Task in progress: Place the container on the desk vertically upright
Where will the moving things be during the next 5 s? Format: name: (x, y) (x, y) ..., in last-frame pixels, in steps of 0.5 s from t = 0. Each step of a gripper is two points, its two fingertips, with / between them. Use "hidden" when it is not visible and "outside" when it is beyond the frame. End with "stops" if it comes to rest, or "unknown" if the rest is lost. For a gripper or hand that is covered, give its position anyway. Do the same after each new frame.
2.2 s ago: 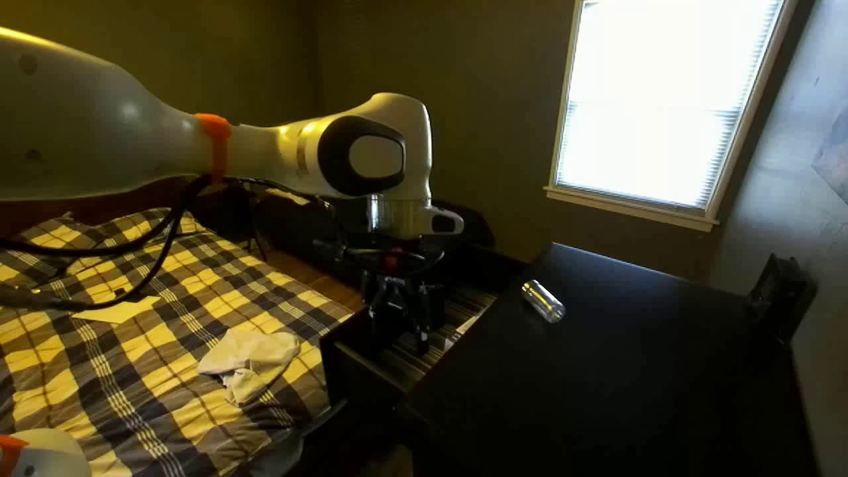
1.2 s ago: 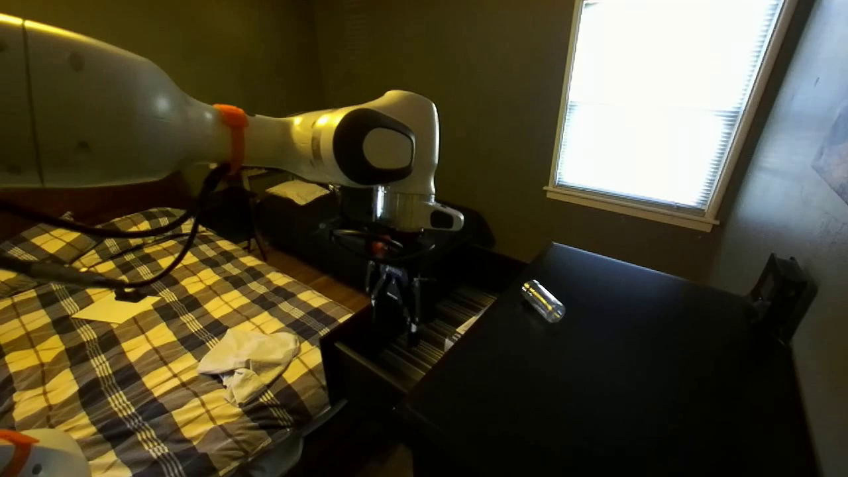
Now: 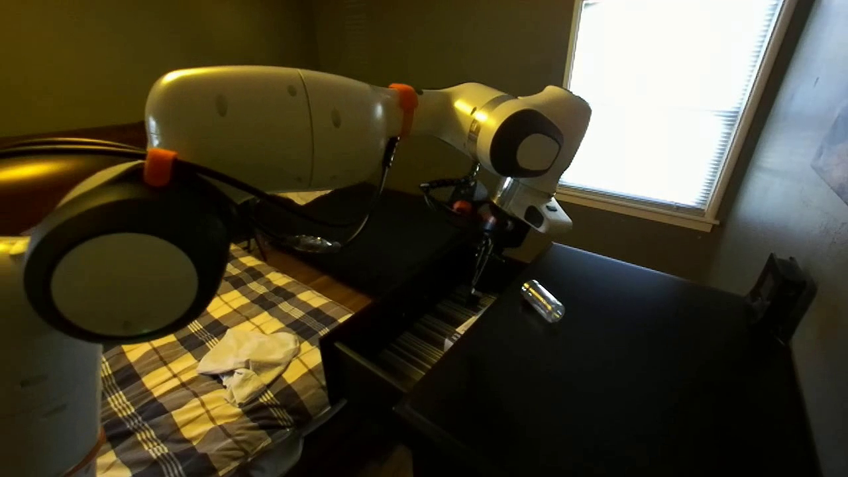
gripper: (473, 306)/(475, 282) (475, 281)/(492, 261) (491, 281)/(514, 262) (494, 281)/(519, 263) (511, 286)/(542, 272) (519, 295)/(550, 281) (525, 304)/(557, 290) stops

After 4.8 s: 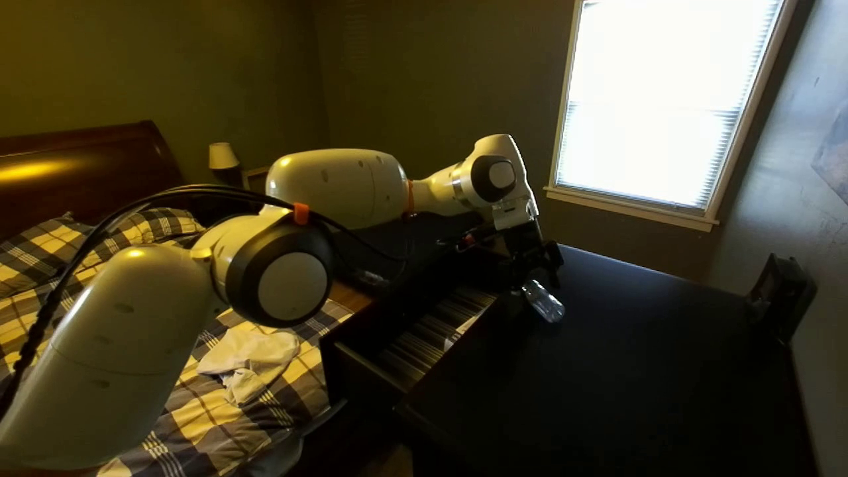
clear jar with metal lid: (542, 301) (545, 301) (549, 289) (563, 268) (567, 259) (563, 254) (558, 265) (549, 271) (540, 278) stops
gripper: (528, 305)/(558, 289) (532, 305)/(556, 292) (538, 296)/(553, 287) (549, 269)/(566, 260) (553, 258)/(571, 250) (551, 251)/(568, 243) (545, 263)/(561, 255) (530, 274)/(545, 267) (526, 278)/(541, 272) (523, 280)/(545, 269) (531, 289)/(559, 274)

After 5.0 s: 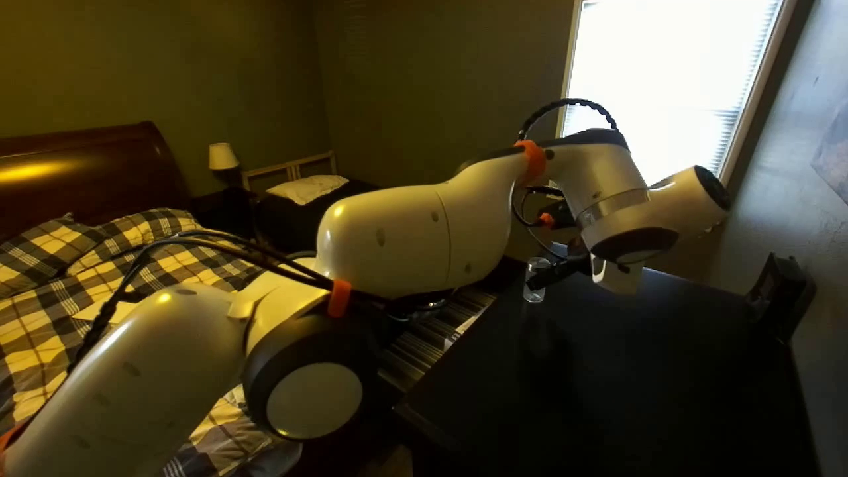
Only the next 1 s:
gripper: (531, 289)/(559, 274) (546, 274)/(572, 255) (503, 237)/(518, 218)

